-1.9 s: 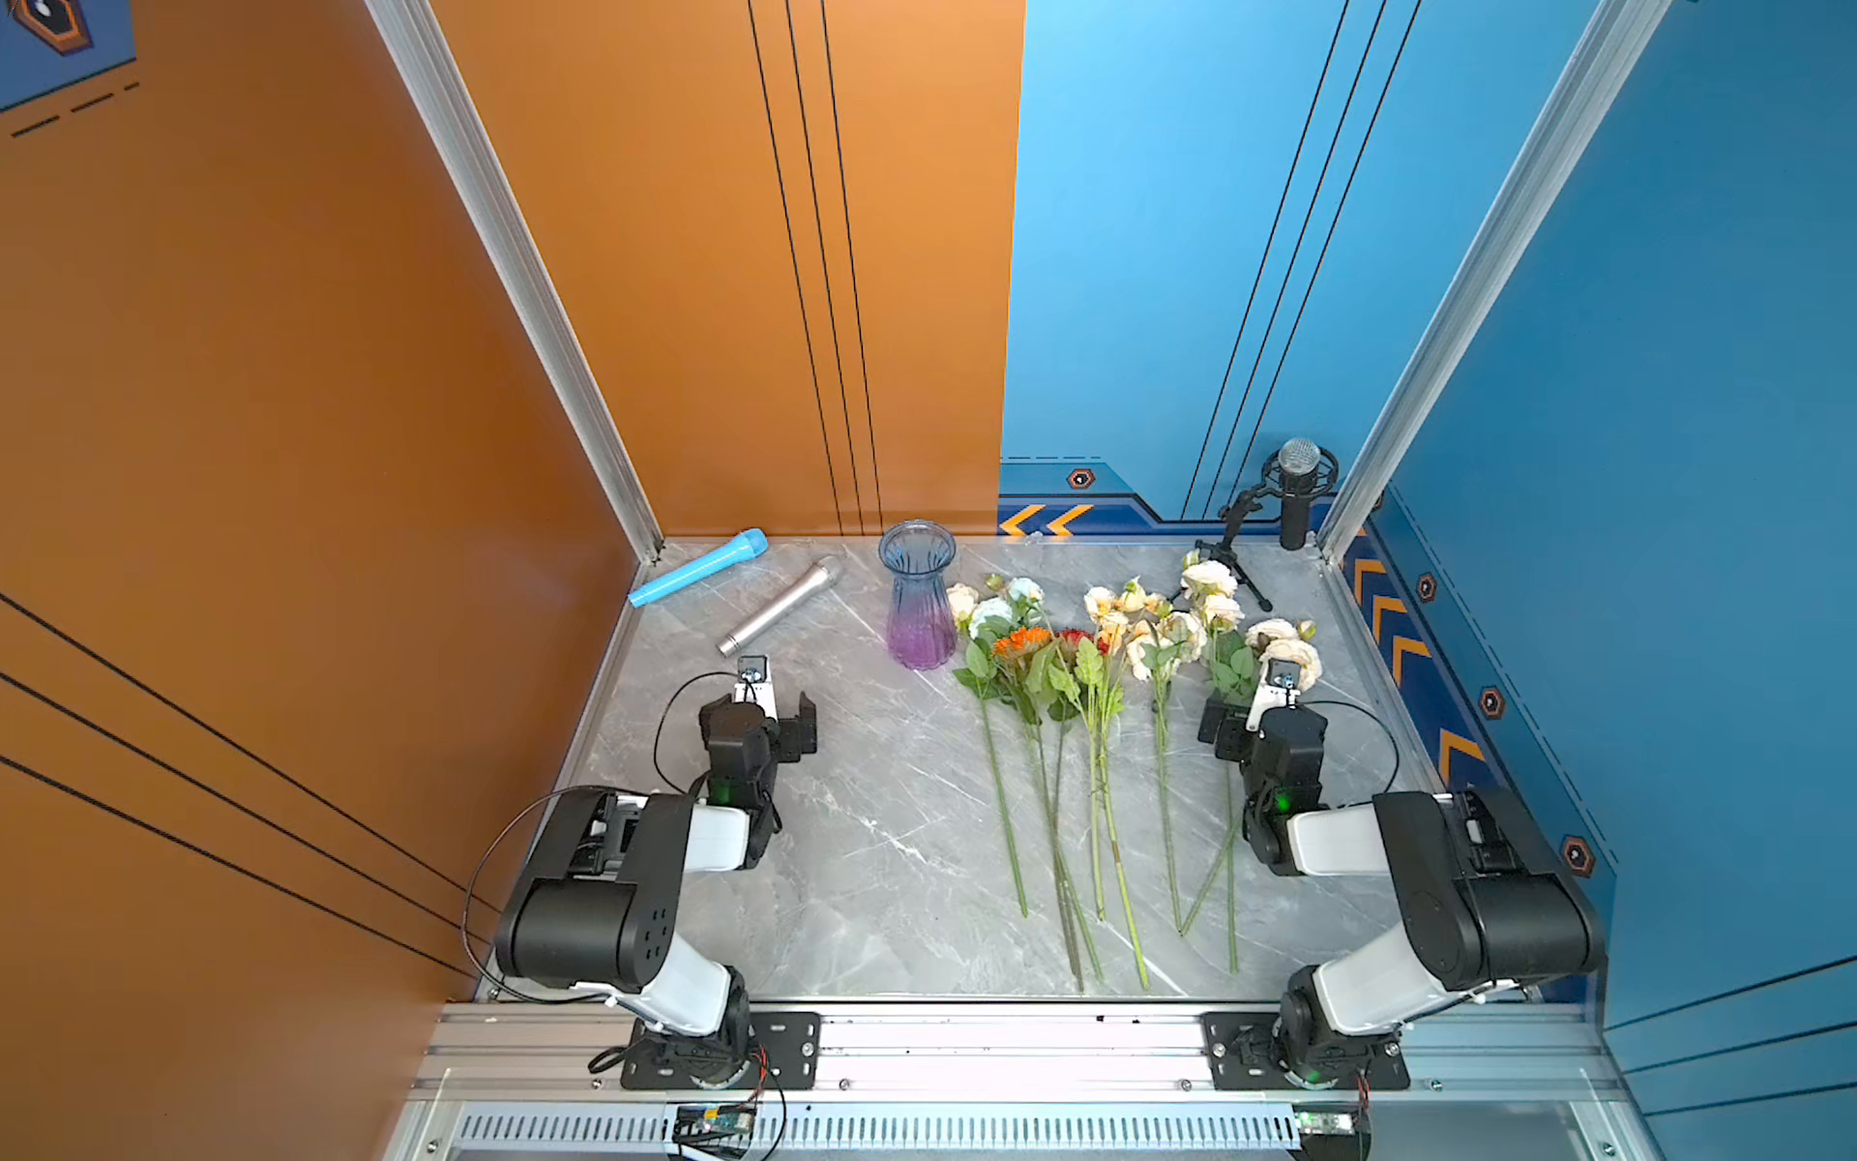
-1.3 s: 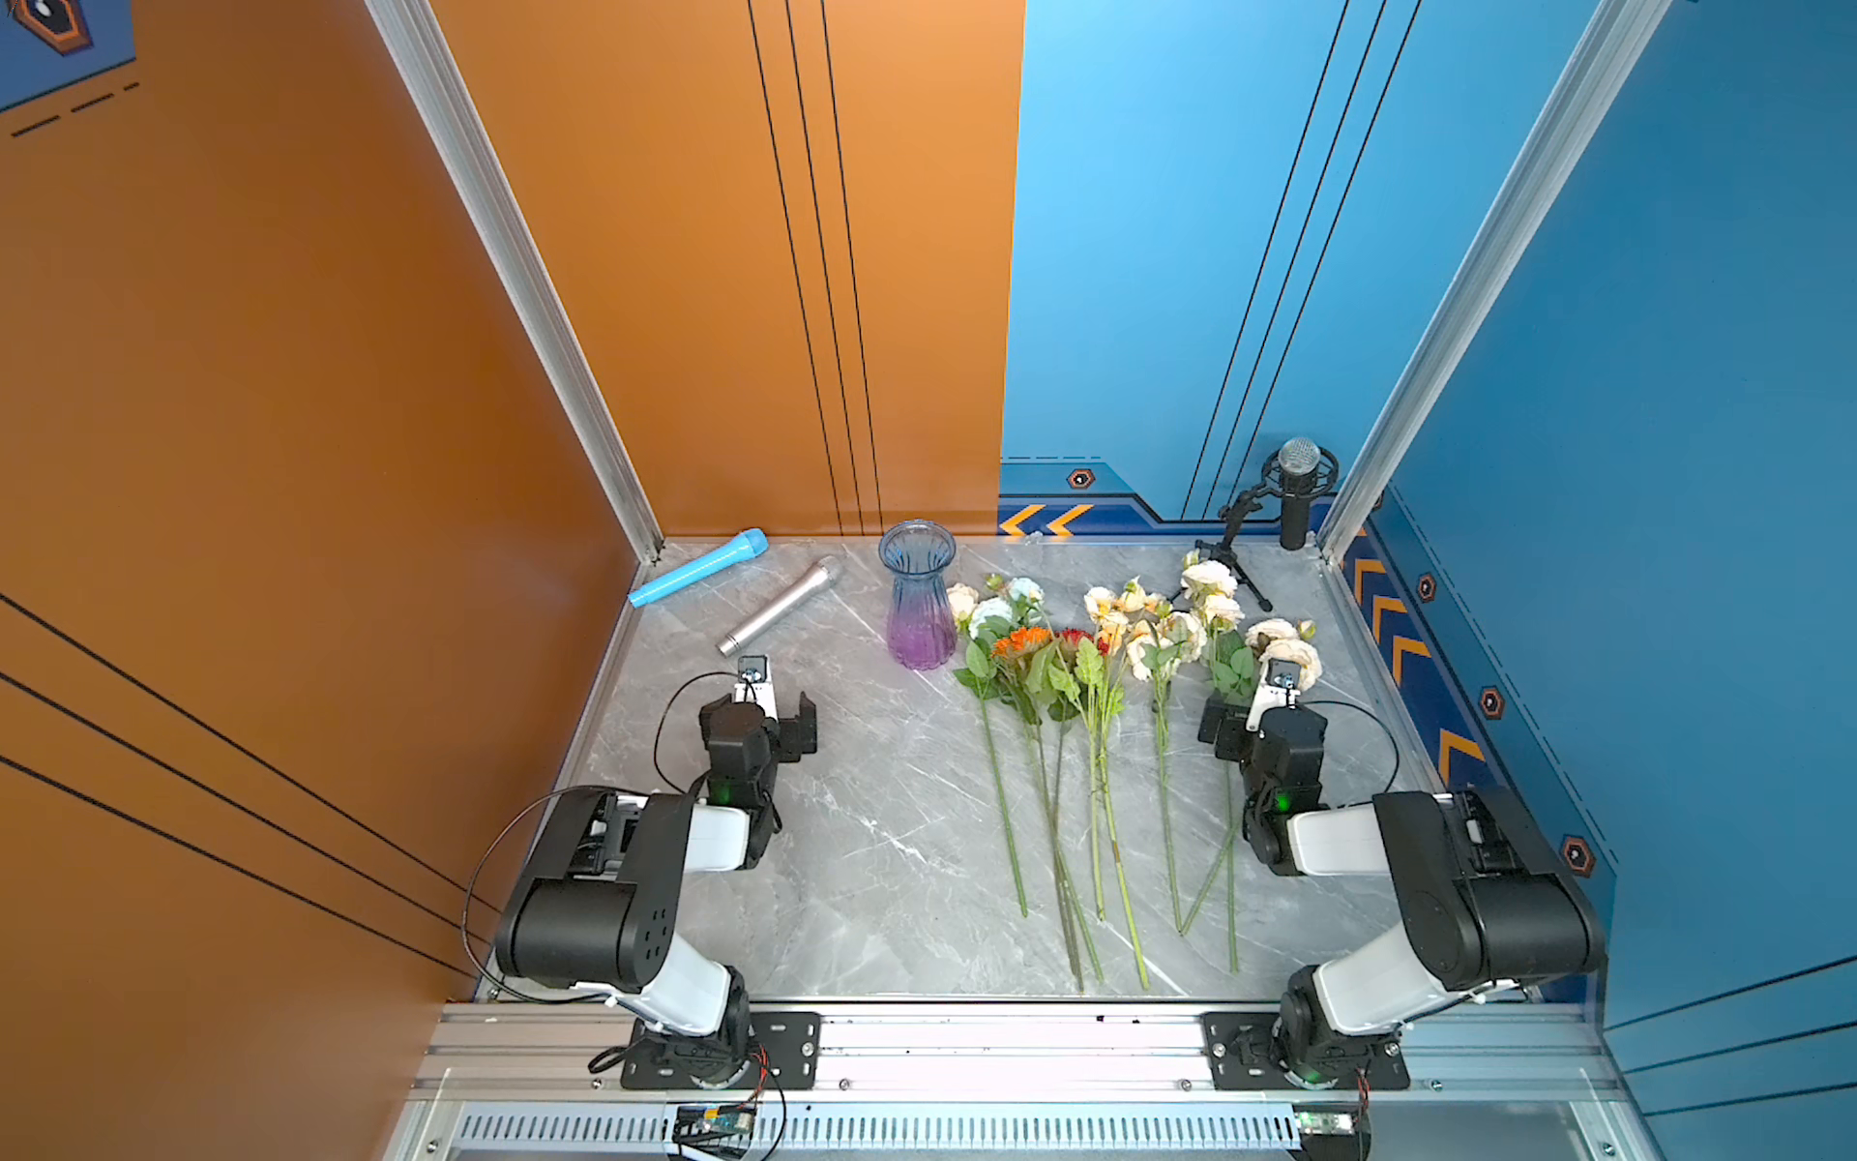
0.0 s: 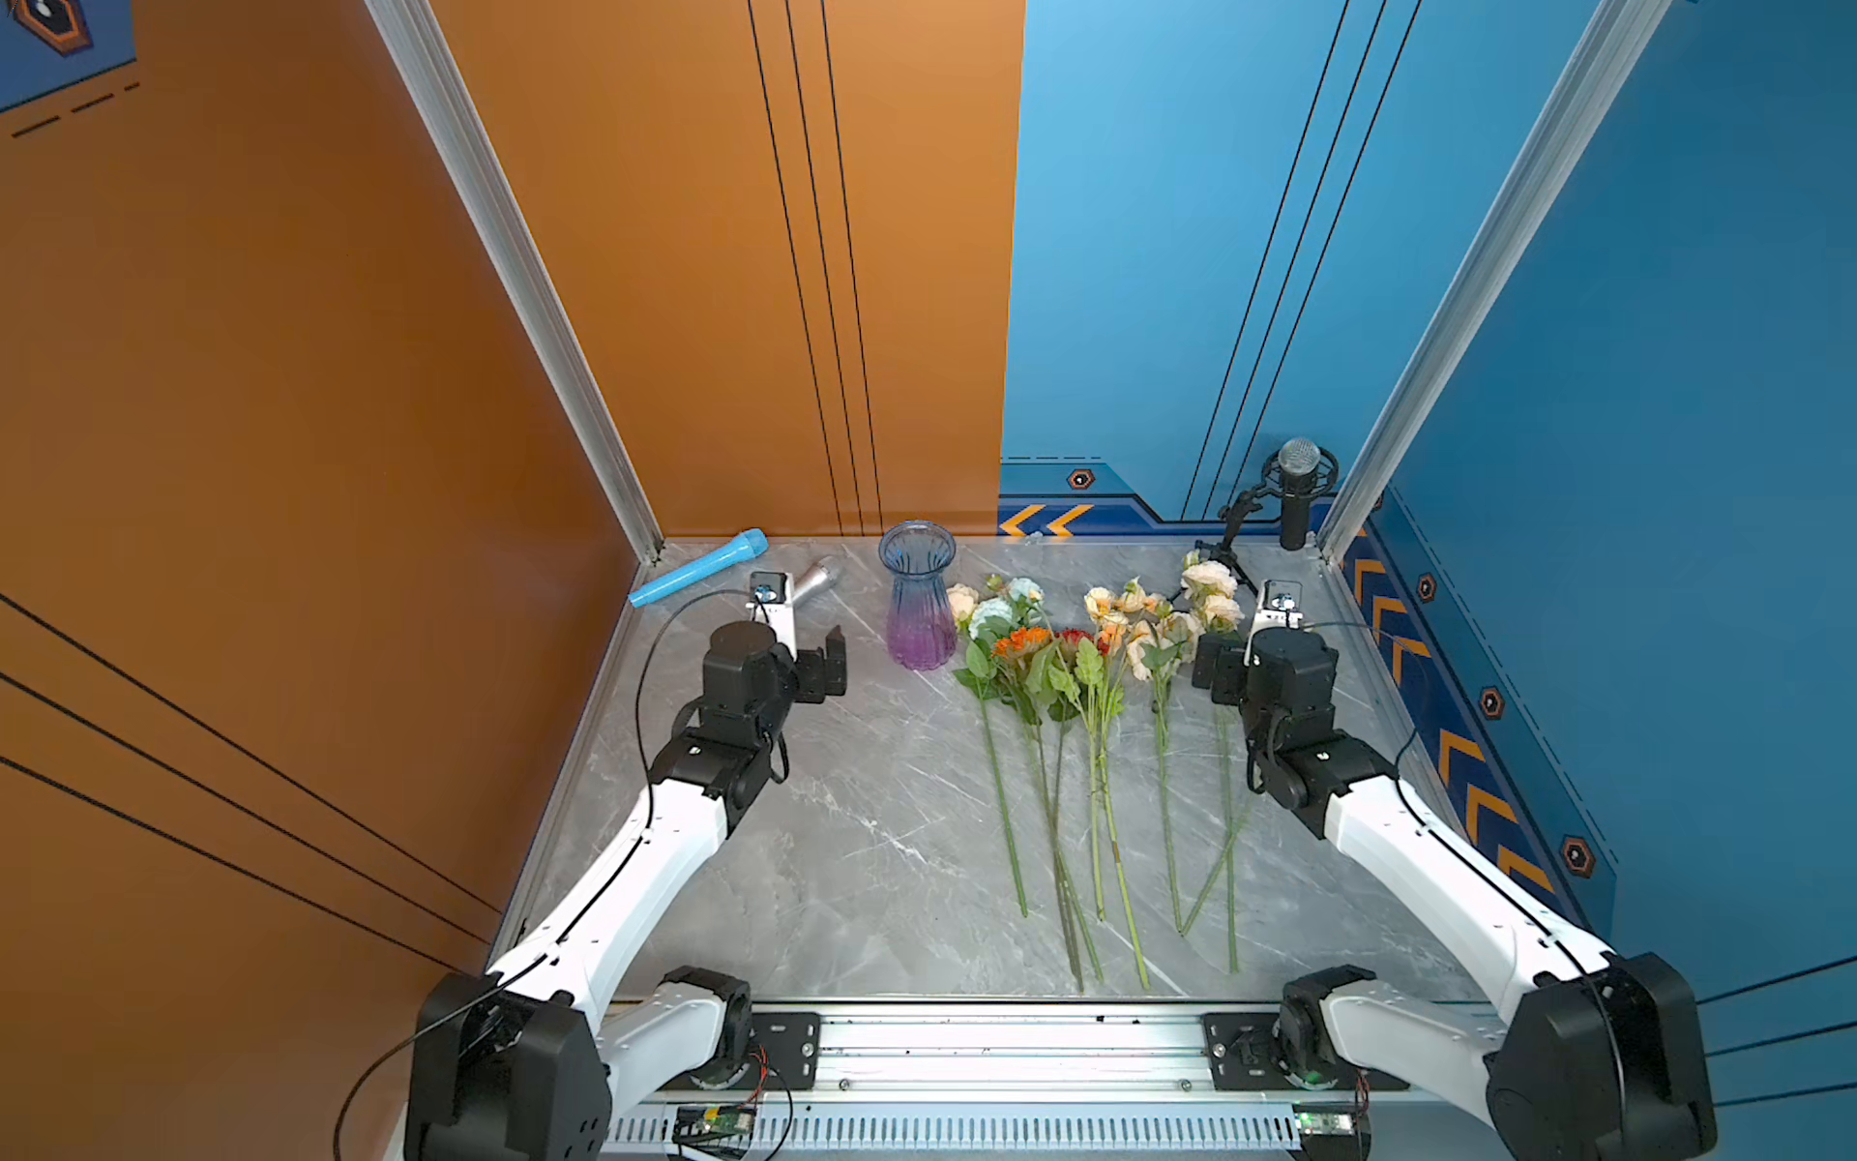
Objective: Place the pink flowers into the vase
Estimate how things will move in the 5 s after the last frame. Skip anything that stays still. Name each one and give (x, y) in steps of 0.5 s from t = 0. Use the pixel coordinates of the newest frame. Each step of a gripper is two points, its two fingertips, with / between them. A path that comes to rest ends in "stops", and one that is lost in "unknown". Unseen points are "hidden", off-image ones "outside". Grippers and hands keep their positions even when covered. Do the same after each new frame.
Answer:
orange flower: (1039, 760) (1039, 760) (1039, 760) (1039, 760) (1039, 760) (1036, 756) (1050, 724) (1072, 709) (1065, 707) (1029, 716) (1015, 717)
robot's left gripper: (760, 627)/(838, 632) (835, 675)/(908, 700) (810, 709)/(884, 746) (799, 732)/(873, 773) stops
robot's right gripper: (1212, 635)/(1297, 643) (1149, 674)/(1230, 676) (1023, 741)/(1067, 730) (1013, 757)/(1044, 749) (1026, 736)/(1048, 733) (1033, 739)/(1038, 738) (1042, 697)/(1046, 696) (1089, 664)/(1093, 664) (1055, 665)/(1059, 665) (1018, 681)/(1022, 681) (1002, 693)/(1011, 692)

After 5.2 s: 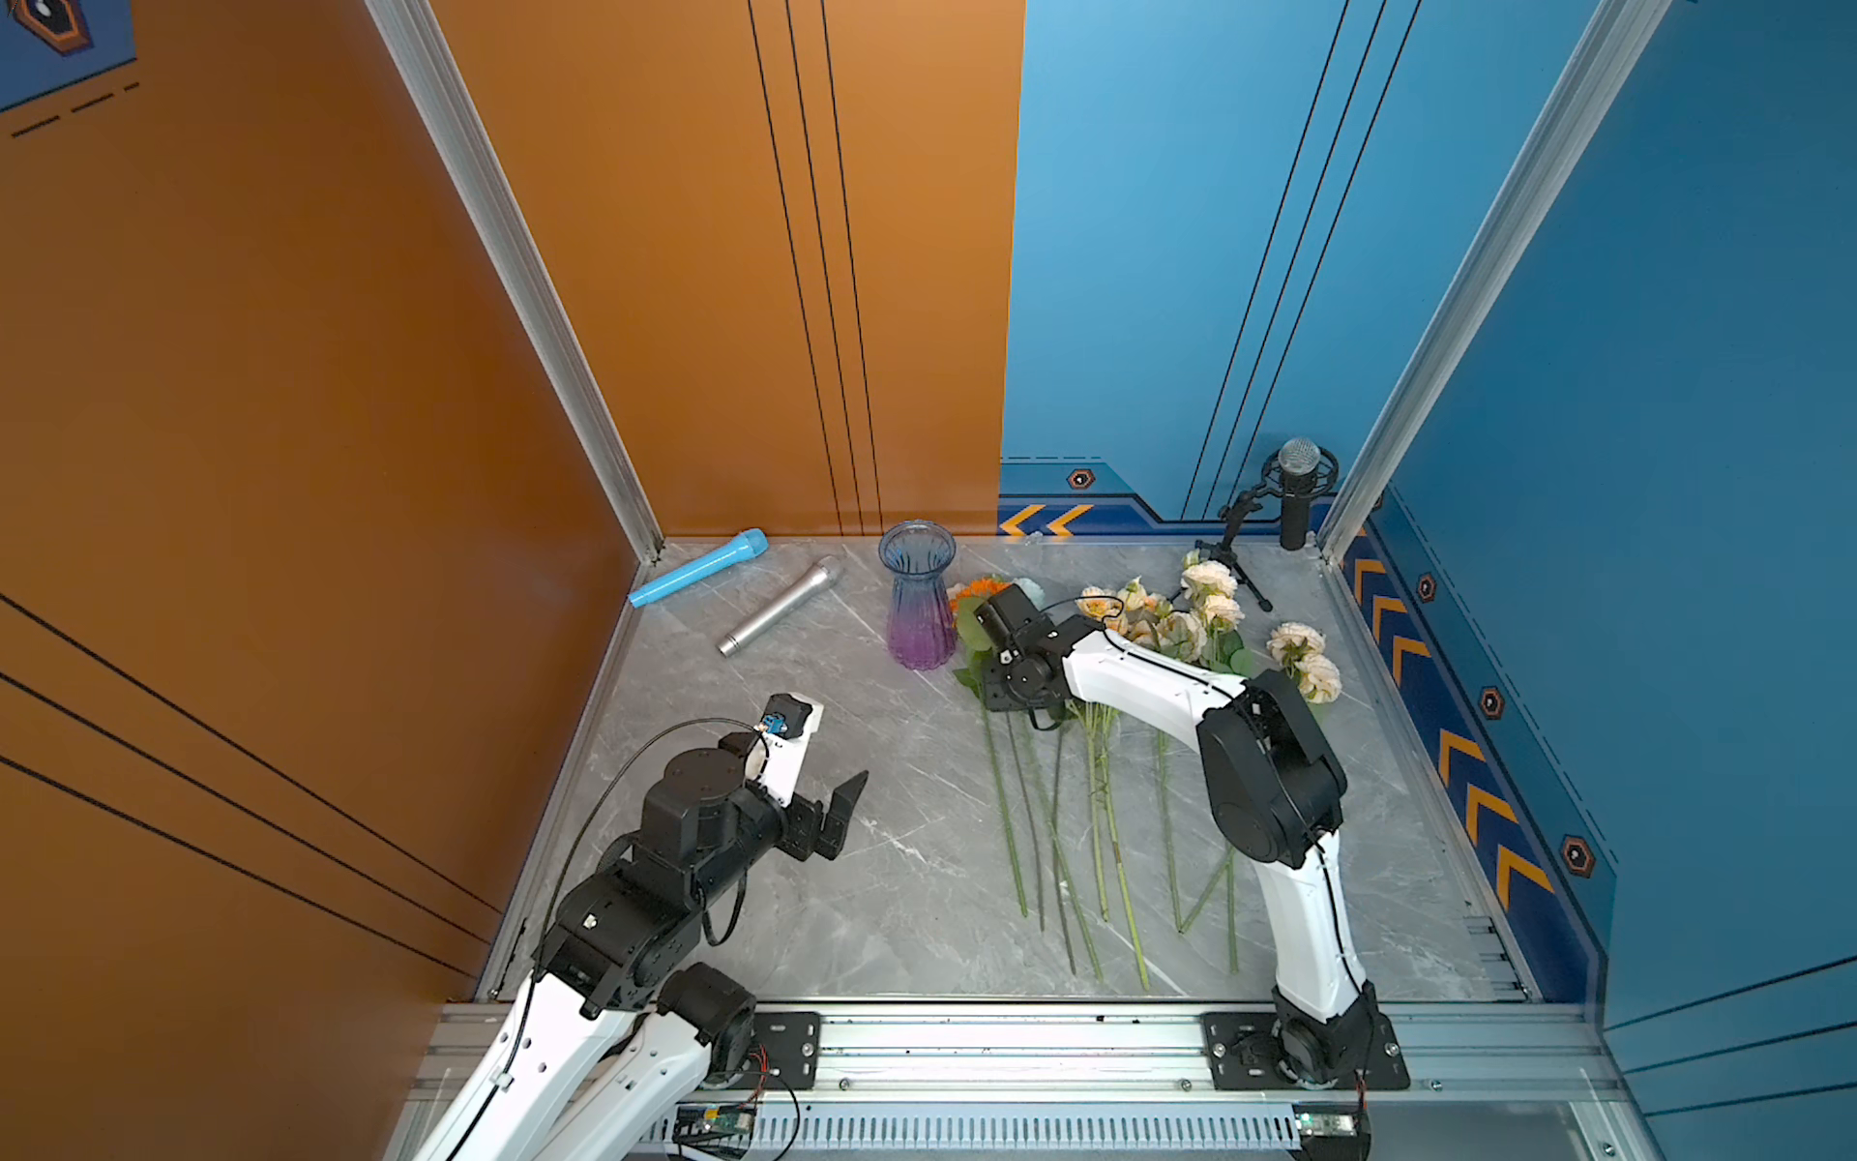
pale pink flower: (1164, 729) (1164, 729) (1164, 729) (1164, 729) (1164, 729) (1164, 729) (1164, 729) (1164, 729) (1163, 729) (1163, 718) (1172, 673)
robot's right gripper: (993, 693)/(1018, 692) (1000, 677)/(1033, 676) (1083, 656)/(1118, 659) (1124, 684)/(1156, 689) (1111, 716)/(1136, 718) (1112, 715)/(1135, 717) (1149, 703)/(1173, 706) (1157, 712)/(1180, 715) (1151, 719)/(1169, 722) (1155, 717)/(1160, 717) (1173, 668)/(1178, 668)

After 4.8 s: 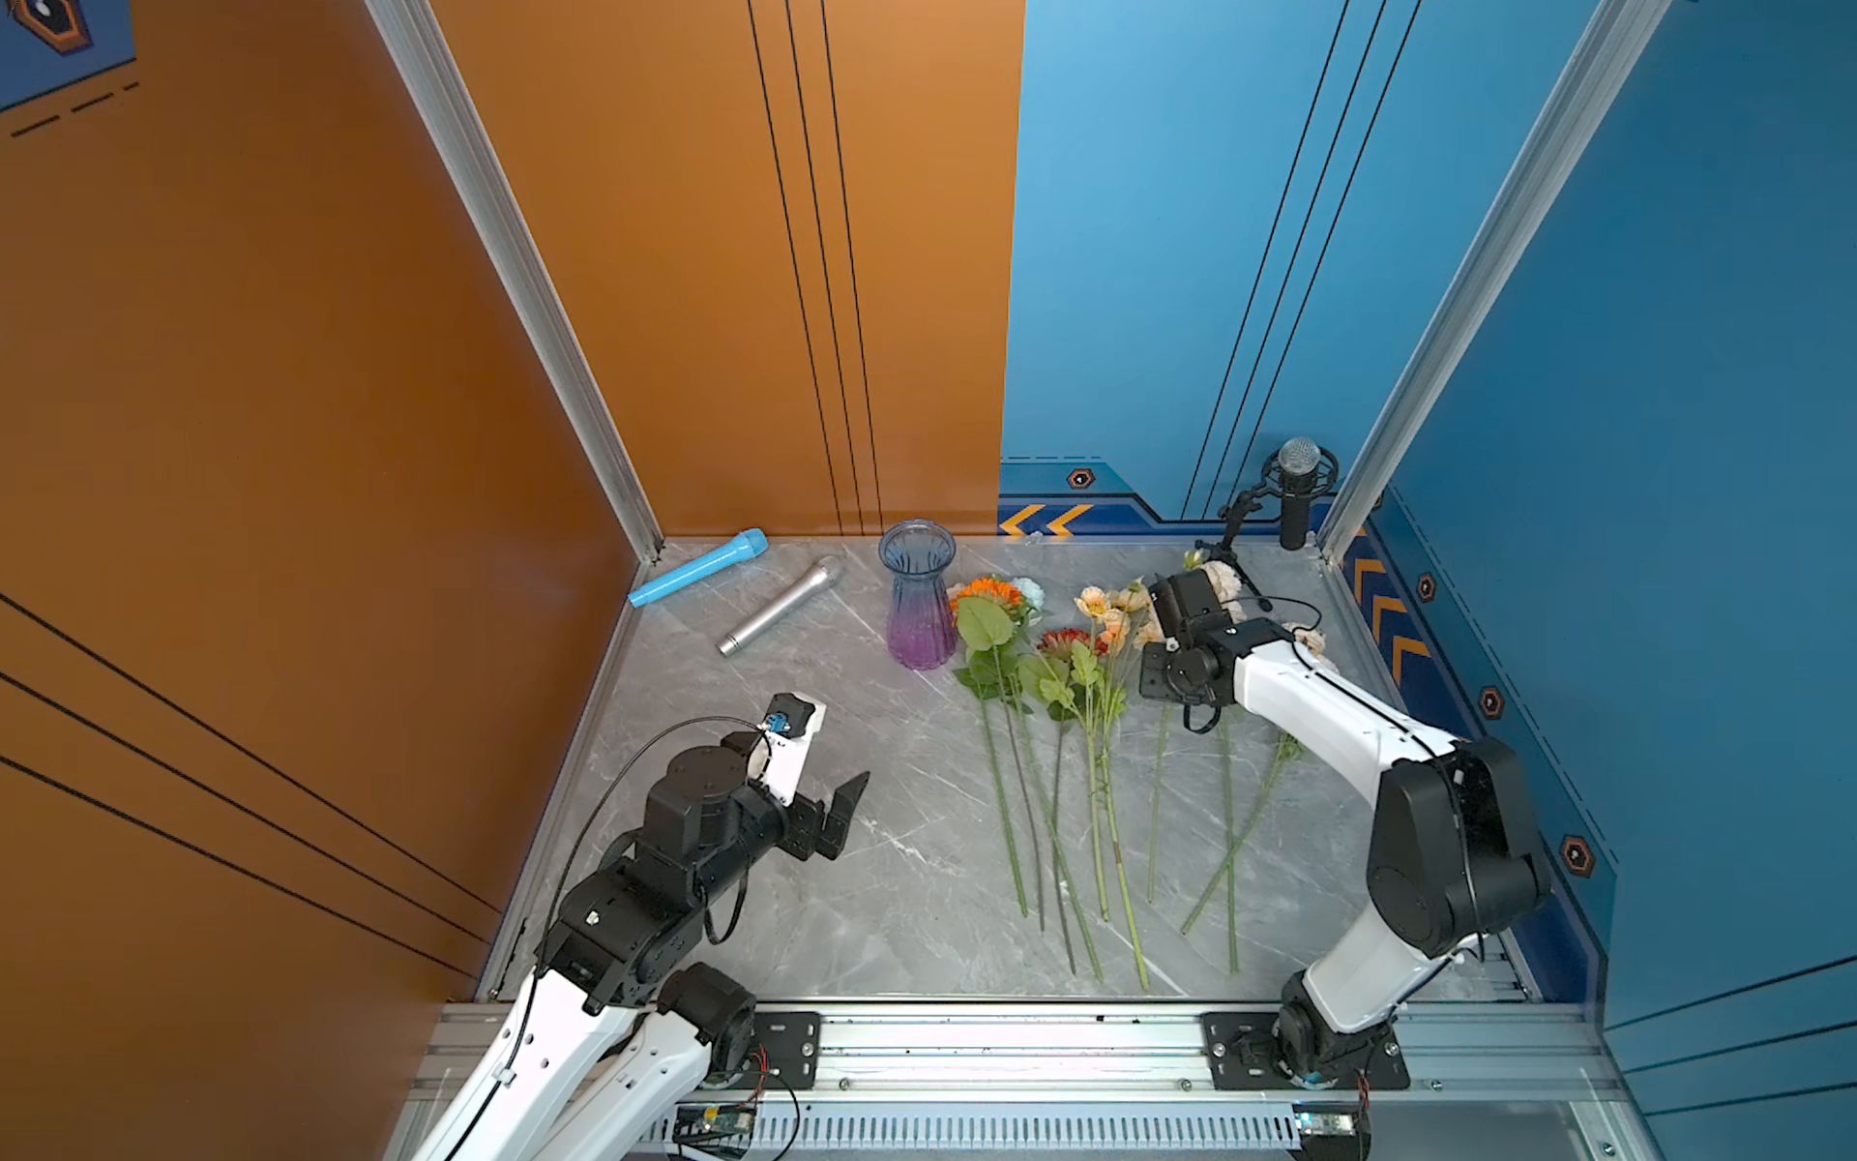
pale pink flower: (1166, 697) (1184, 627) (1157, 602) (1150, 576) (1156, 557) (1156, 550) (1155, 547) (1154, 546) (1152, 548) (1073, 492) (995, 420)
robot's left gripper: (792, 738)/(867, 778) (810, 727)/(882, 767) (938, 627)/(1003, 674) (1014, 604)/(1070, 650) (1087, 621)/(1108, 670) (1128, 610)/(1135, 647) (1140, 616)/(1143, 639) (1142, 630)/(1143, 638) (1140, 629)/(1140, 634) (1133, 616)/(1133, 620) (978, 493)/(980, 495)
robot's right gripper: (1167, 680)/(1172, 681) (1173, 652)/(1177, 651) (1139, 656)/(1142, 655) (1140, 638)/(1142, 636) (1138, 619)/(1140, 617) (1129, 620)/(1131, 617) (1130, 613)/(1131, 610) (1130, 611)/(1131, 609) (1125, 616)/(1133, 605) (1112, 638)/(1147, 597) (1166, 657)/(1214, 611)

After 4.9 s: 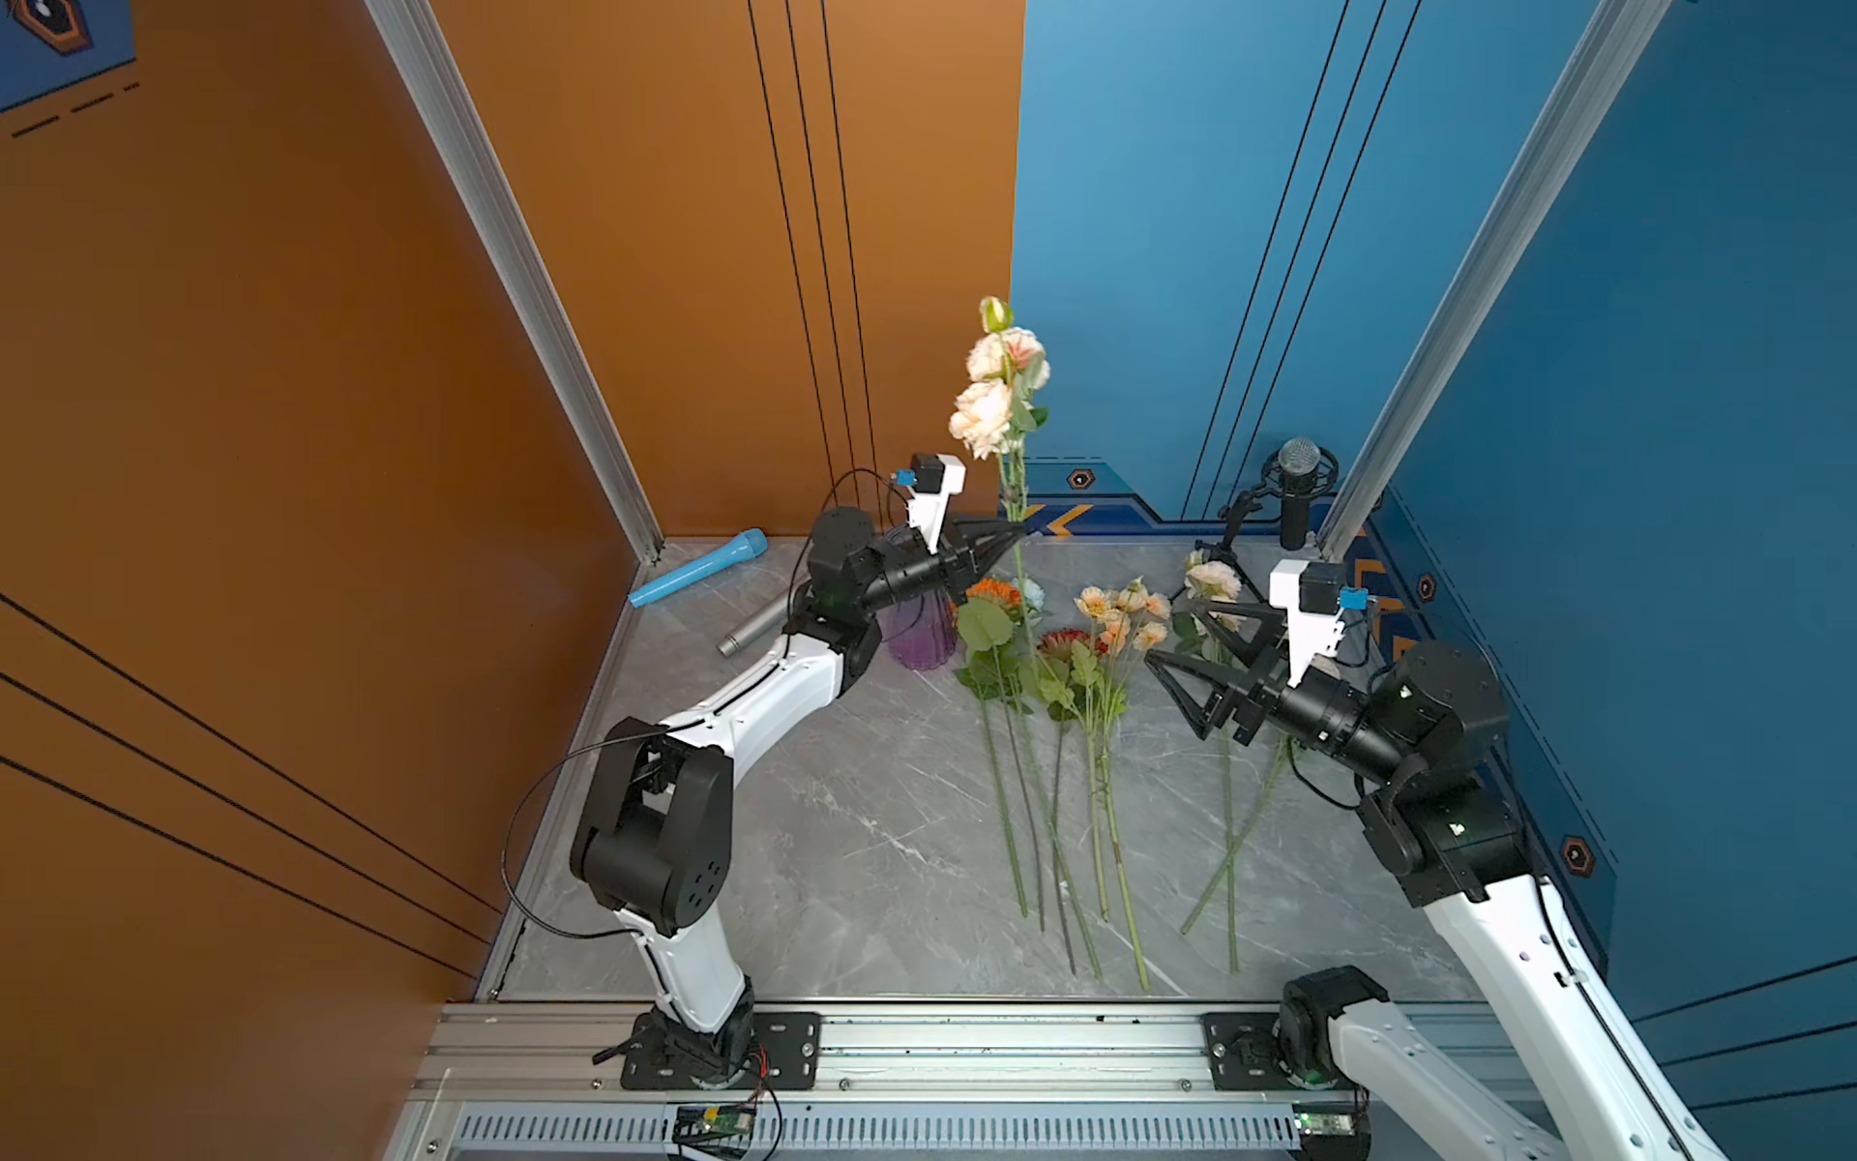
pale pink flower: (1007, 444) (962, 354) (926, 291) (913, 283) (895, 236) (917, 337) (927, 396) (927, 437) (905, 456) (887, 456) (885, 456)
robot's left gripper: (1022, 524)/(1025, 527) (957, 429)/(960, 431) (932, 382)/(936, 384) (913, 390)/(918, 392) (902, 343)/(906, 345) (922, 420)/(926, 421) (927, 467)/(931, 468) (927, 499)/(934, 501) (917, 501)/(942, 508) (925, 525)/(962, 538) (952, 559)/(994, 581)
robot's right gripper: (1149, 654)/(1193, 607) (1170, 662)/(1220, 624) (1156, 659)/(1205, 628) (1153, 656)/(1202, 627) (1152, 655)/(1202, 625) (1154, 656)/(1204, 626) (1158, 657)/(1208, 626) (1157, 661)/(1207, 632) (1156, 663)/(1204, 634) (1178, 643)/(1241, 636) (1209, 639)/(1272, 657)

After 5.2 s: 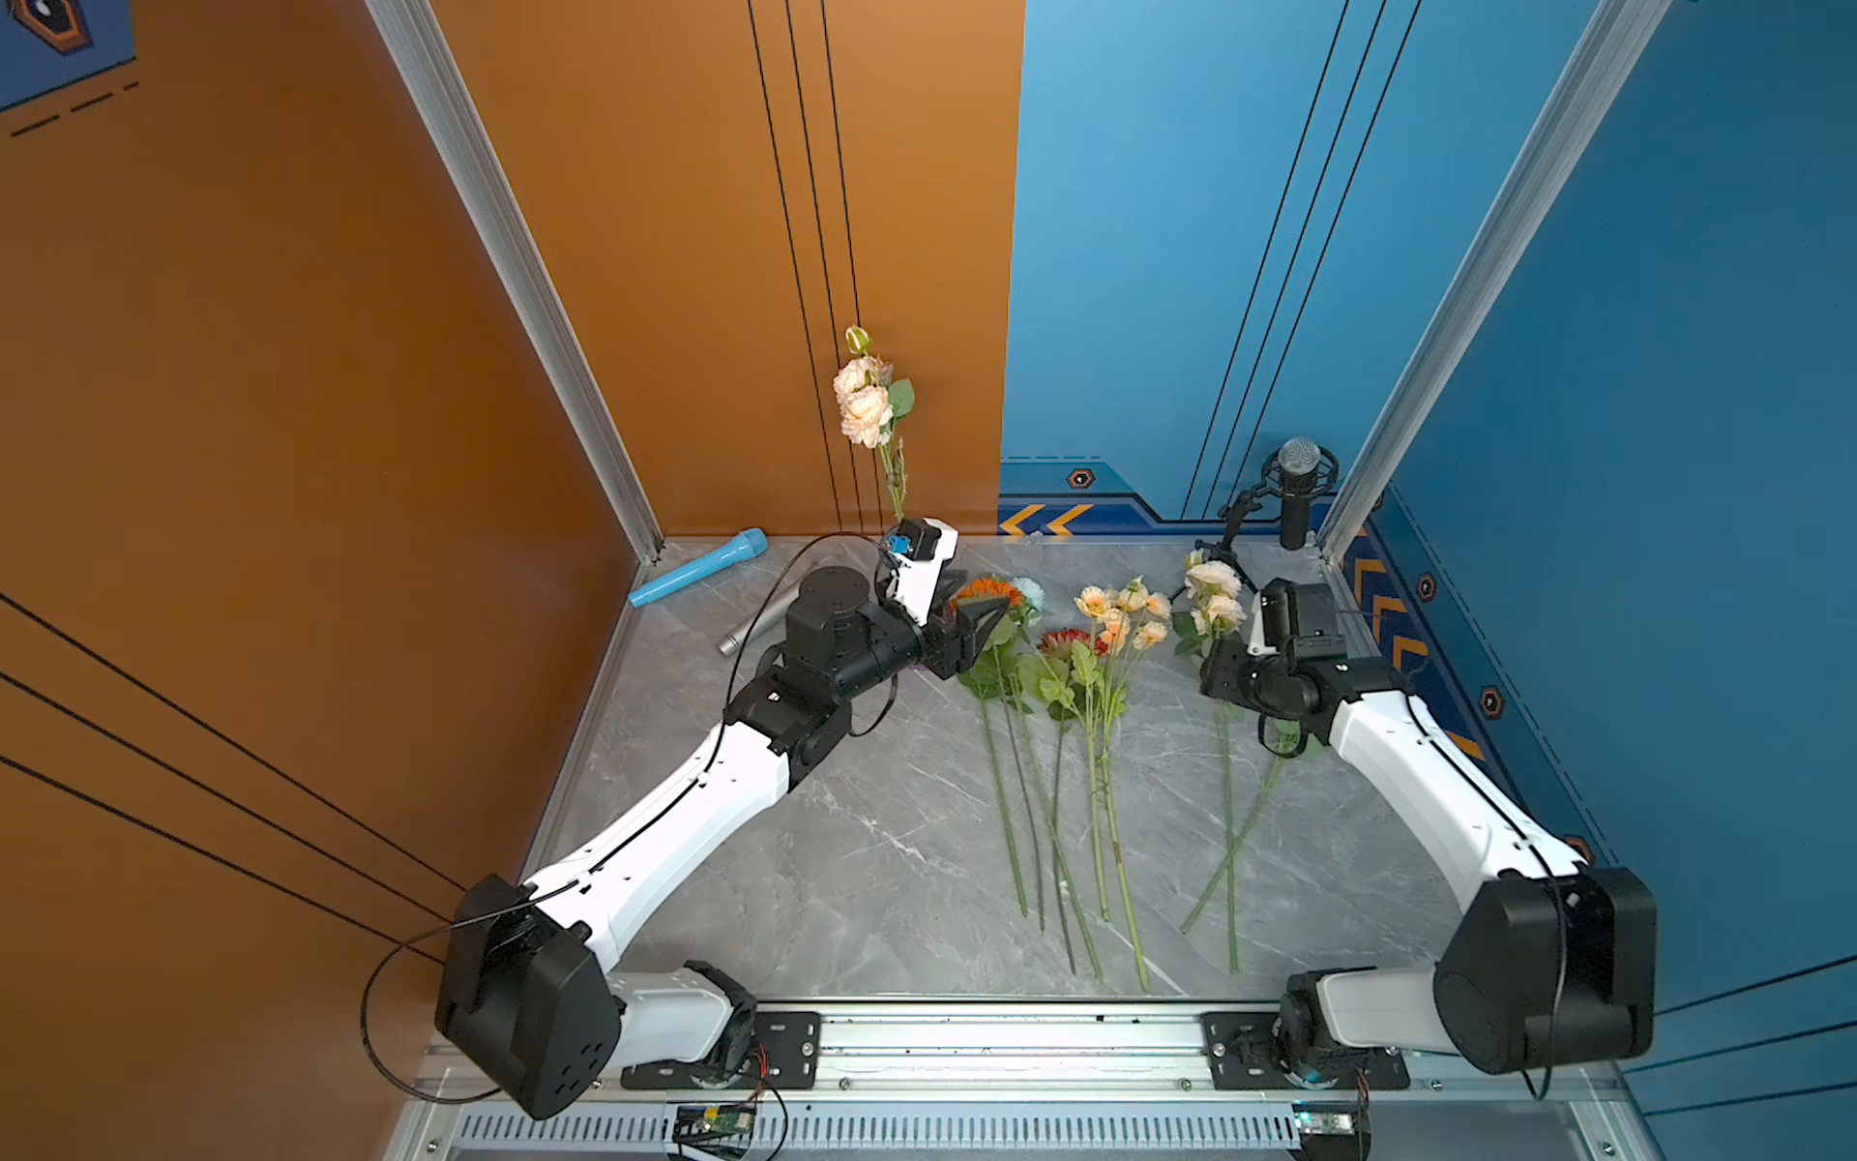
leafy pale pink flower: (1225, 702) (1225, 702) (1225, 702) (1213, 702) (1201, 697) (1196, 615) (1196, 546) (1186, 497) (1162, 488) stops
robot's left gripper: (967, 577)/(1007, 604) (1000, 646)/(1040, 682) (1027, 682)/(1068, 733) (1031, 688)/(1072, 742) (1023, 690)/(1063, 747) (1020, 681)/(1064, 732) (1064, 631)/(1099, 679) (1095, 627)/(1115, 669) (1131, 607)/(1144, 640) (1147, 612)/(1151, 623) (1148, 614)/(1149, 617)
robot's right gripper: (1204, 669)/(1251, 683) (1201, 691)/(1239, 701) (1197, 697)/(1231, 704) (1206, 694)/(1221, 697) (1203, 690)/(1206, 690) (1192, 624)/(1195, 624) (1191, 584)/(1194, 583) (1175, 557)/(1177, 556) (1145, 562)/(1146, 561) stops

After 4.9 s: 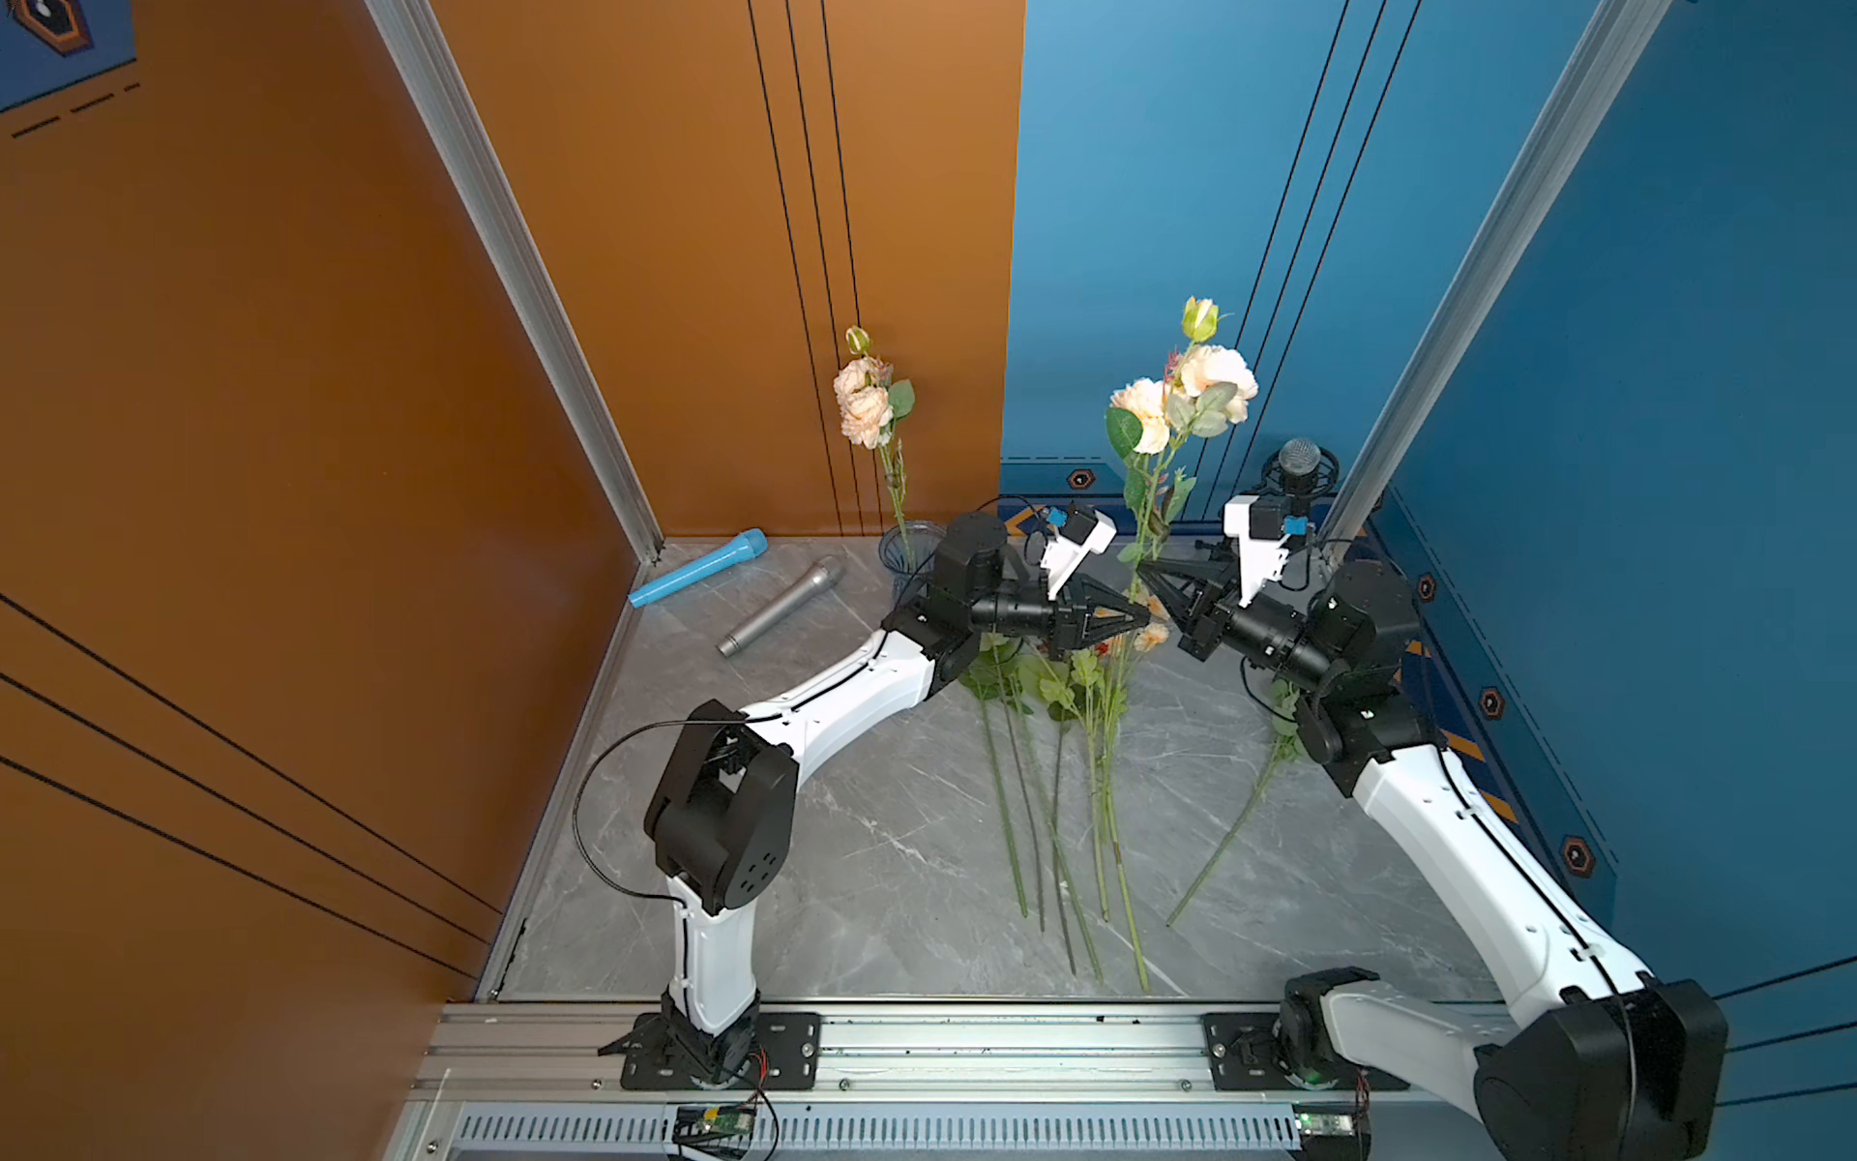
leafy pale pink flower: (1158, 493) (1166, 491) (1098, 392) (1058, 305) (1027, 253) (935, 214) (897, 218) (891, 250) (922, 337) (924, 382) (918, 391)
robot's left gripper: (1148, 614)/(1149, 617) (1149, 610)/(1150, 613) (1096, 517)/(1097, 519) (1054, 426)/(1057, 428) (1013, 405)/(1017, 408) (938, 365)/(943, 368) (895, 344)/(900, 347) (904, 392)/(909, 394) (929, 455)/(933, 457) (932, 489)/(935, 491) (916, 500)/(949, 512)
robot's right gripper: (1140, 566)/(1142, 565) (1118, 588)/(1157, 559) (1147, 608)/(1198, 568) (1150, 644)/(1206, 608) (1140, 651)/(1194, 619) (1140, 650)/(1194, 618) (1140, 650)/(1194, 618) (1174, 636)/(1245, 632) (1243, 675)/(1326, 706) (1278, 724)/(1356, 762) (1279, 738)/(1354, 778)

